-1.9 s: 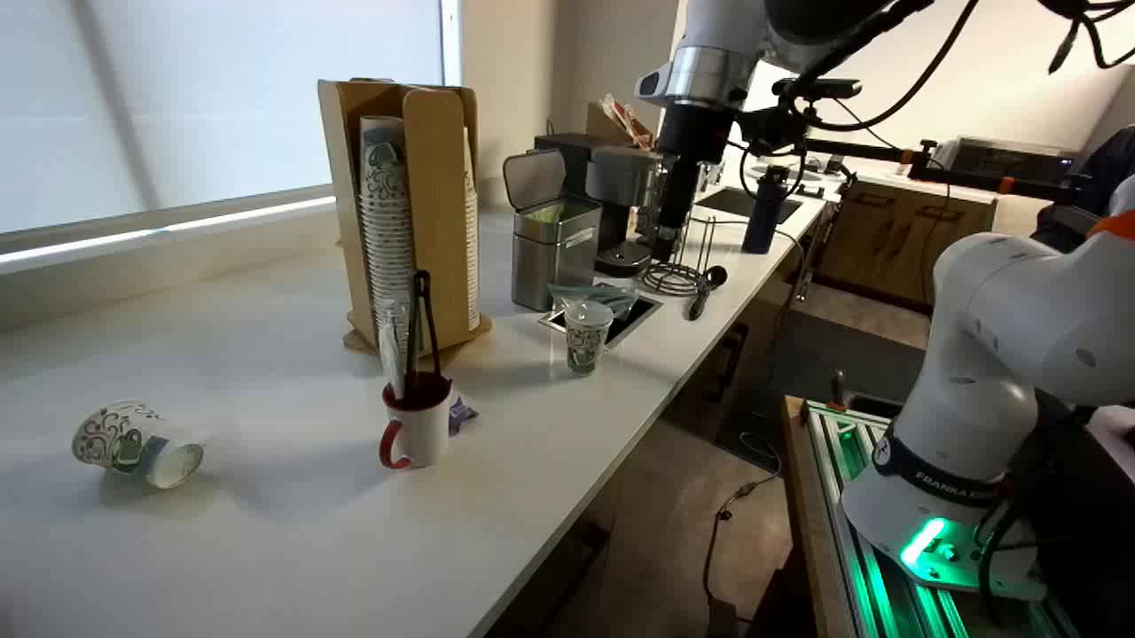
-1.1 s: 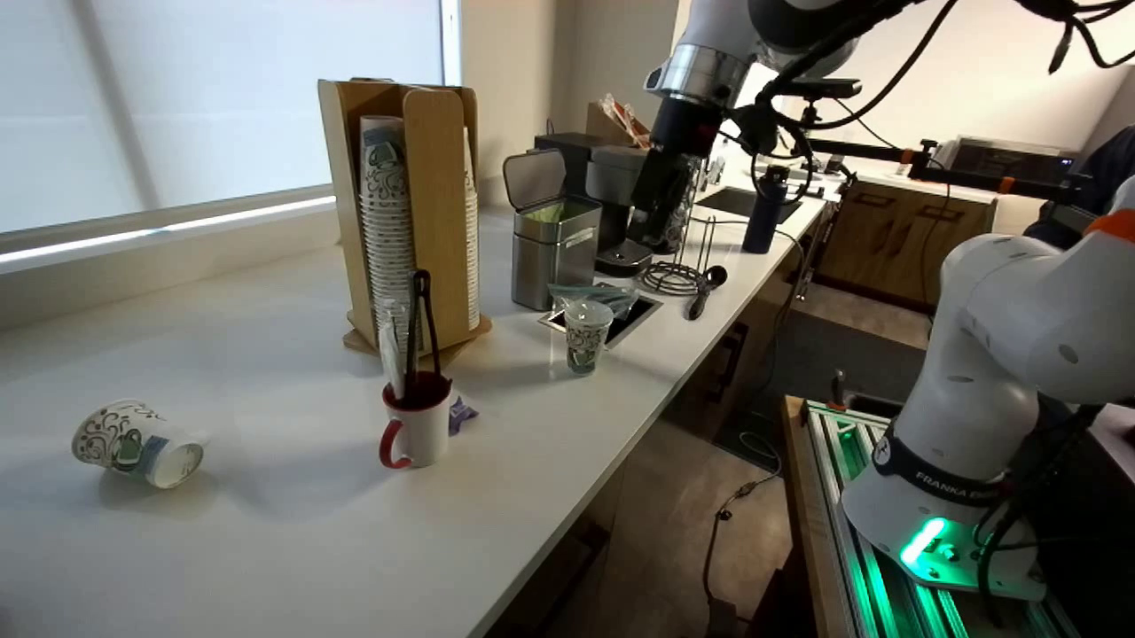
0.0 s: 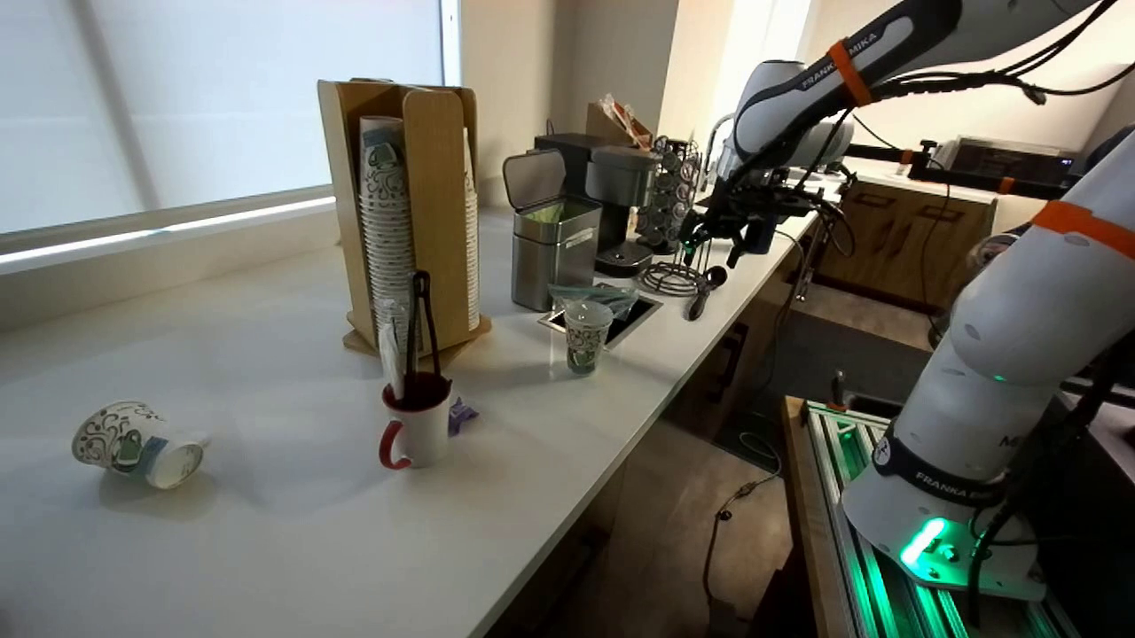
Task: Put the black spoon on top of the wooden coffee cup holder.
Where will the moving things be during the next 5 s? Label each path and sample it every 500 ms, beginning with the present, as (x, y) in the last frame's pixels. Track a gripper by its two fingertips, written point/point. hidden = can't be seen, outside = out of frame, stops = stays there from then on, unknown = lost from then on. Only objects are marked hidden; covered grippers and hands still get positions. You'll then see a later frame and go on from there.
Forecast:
gripper: (728, 265)/(688, 264) (729, 267)/(688, 266) (734, 270)/(693, 262) (740, 292)/(702, 285) (733, 290)/(696, 284) stops

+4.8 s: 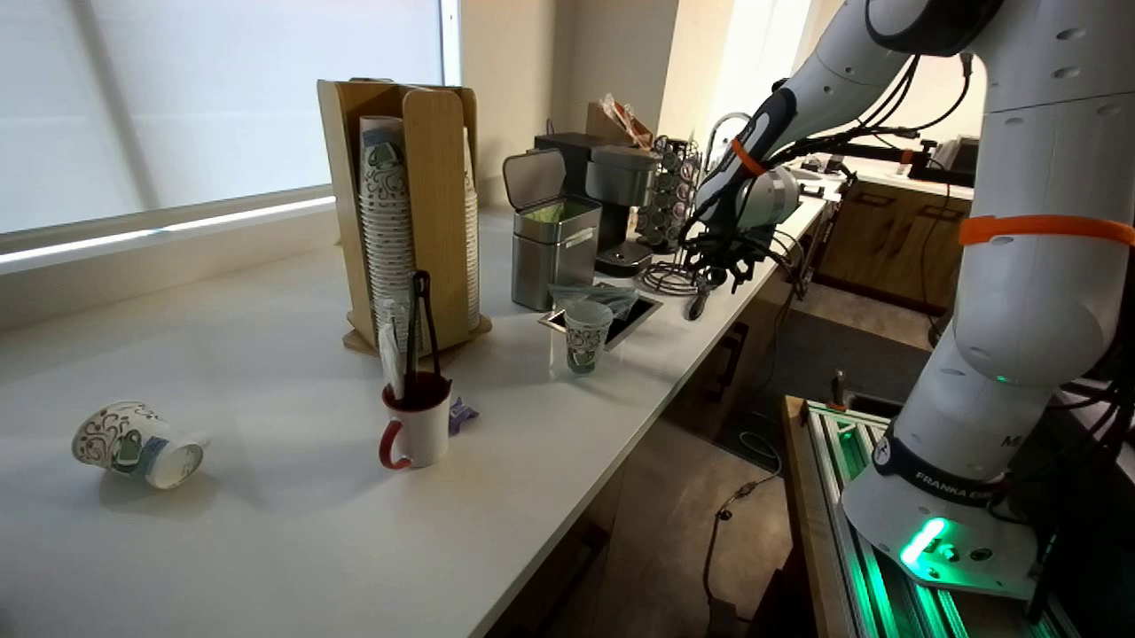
black spoon: (704, 292) (704, 292) (704, 292) (704, 292) (705, 292) (709, 289) (721, 274) (729, 239) (732, 214) (732, 214) (720, 199)
gripper: (731, 291)/(694, 285) (731, 291)/(694, 285) (726, 291)/(690, 282) (713, 303)/(679, 292) (722, 305)/(690, 296) (711, 301)/(698, 298) (728, 283)/(718, 280) (733, 247)/(724, 242) (734, 223)/(725, 218) (735, 224)/(726, 219) (726, 213)/(717, 208)

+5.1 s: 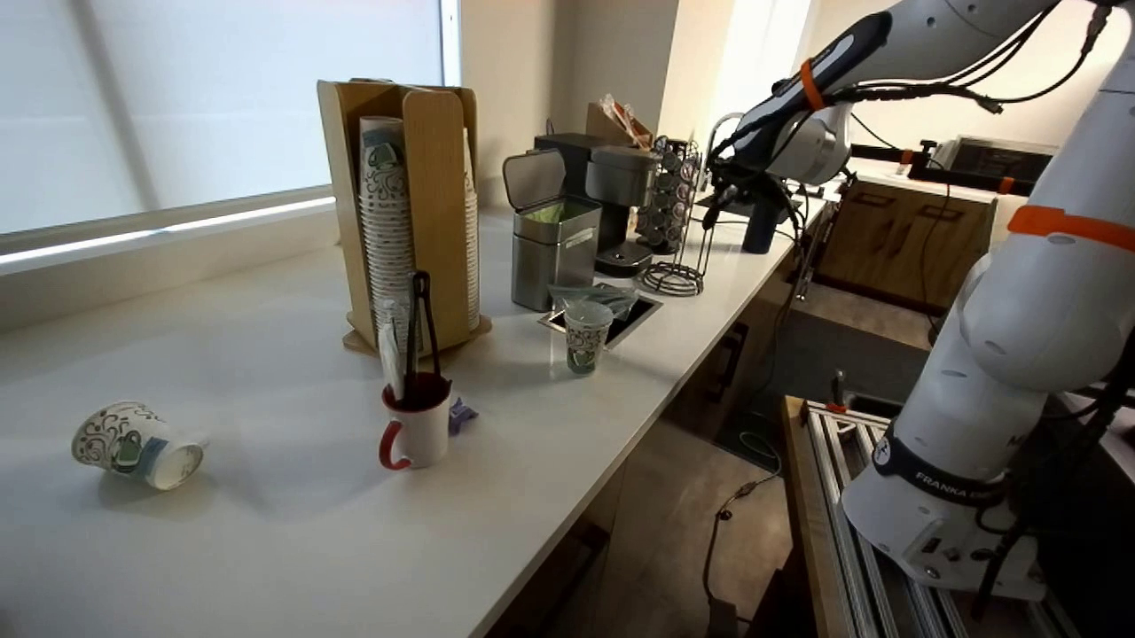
black spoon: (718, 197) (685, 143) (654, 102) (633, 74) (624, 59) (583, 6) hidden (514, 4) (497, 1) hidden (447, 2)
gripper: (722, 207)/(713, 201) (686, 158)/(678, 151) (655, 118)/(648, 108) (640, 100)/(635, 89) (640, 100)/(635, 89) (585, 0)/outside outside (508, 12)/outside (501, 9)/outside outside (446, 8)/outside

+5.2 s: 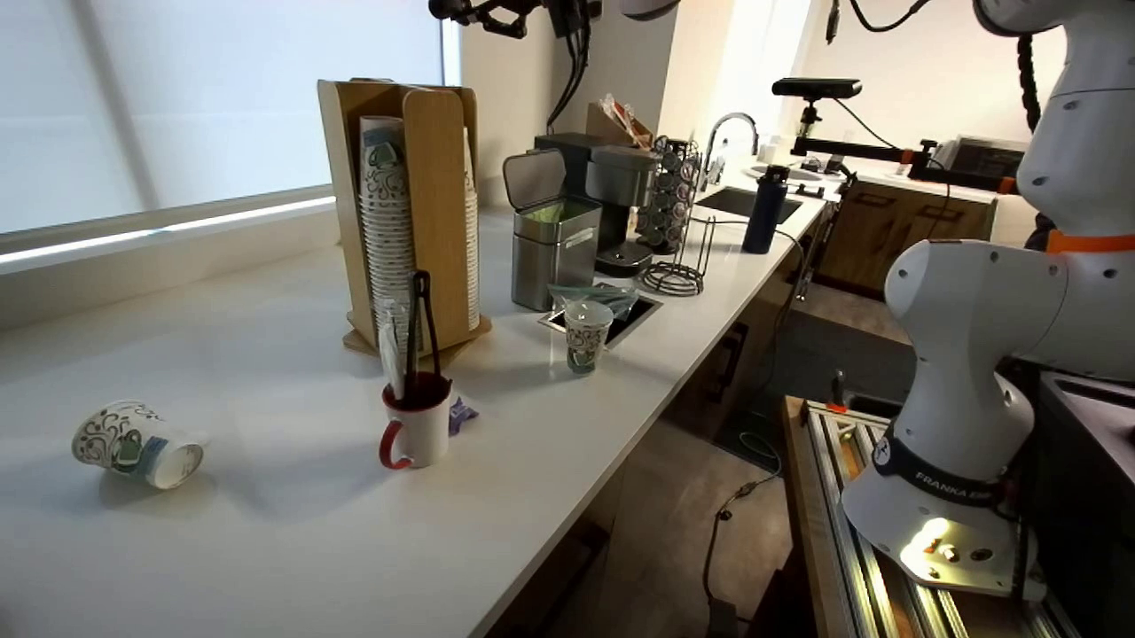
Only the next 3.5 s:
black spoon: (447, 2) (457, 40) (462, 52) (464, 56) (462, 60) (453, 63) (438, 72) (431, 83)
gripper: (451, 20)/(443, 1) (451, 66)/(442, 49) (462, 83)/(453, 67) (456, 79)/(446, 63) (460, 84)/(450, 69) (443, 81)/(433, 66) (432, 92)/(414, 64) (435, 83)/(398, 26)

